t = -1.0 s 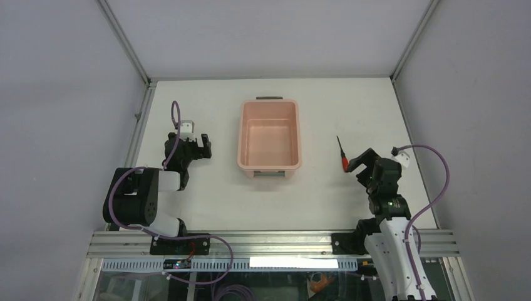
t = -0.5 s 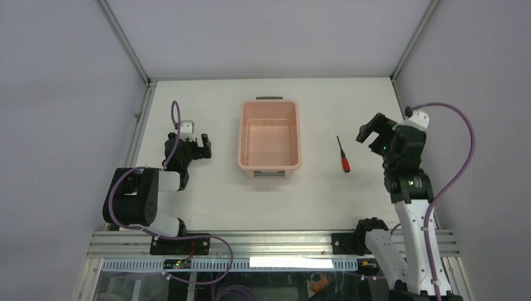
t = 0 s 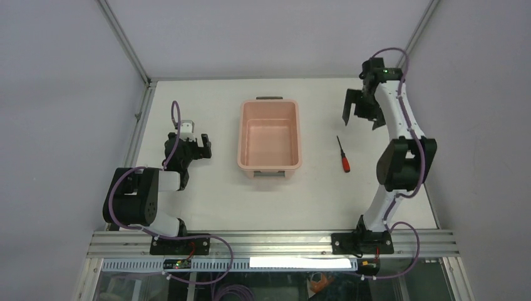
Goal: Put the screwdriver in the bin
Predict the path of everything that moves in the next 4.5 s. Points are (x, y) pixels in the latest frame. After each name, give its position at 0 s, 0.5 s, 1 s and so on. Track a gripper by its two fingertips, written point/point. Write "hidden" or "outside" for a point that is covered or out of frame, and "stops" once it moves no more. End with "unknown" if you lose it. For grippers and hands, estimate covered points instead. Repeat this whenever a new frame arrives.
red-handled screwdriver: (343, 155) (343, 155) (345, 151) (352, 111) (276, 117) (271, 148) stops
robot's right gripper: (349, 123)/(374, 127) (340, 159)/(360, 161) (347, 157)/(347, 157) (352, 115)/(353, 116) (275, 118)/(277, 118) (271, 157)/(273, 157) (271, 157)/(279, 155) (262, 127)/(285, 121) (328, 123)/(351, 127) (332, 159)/(354, 166)

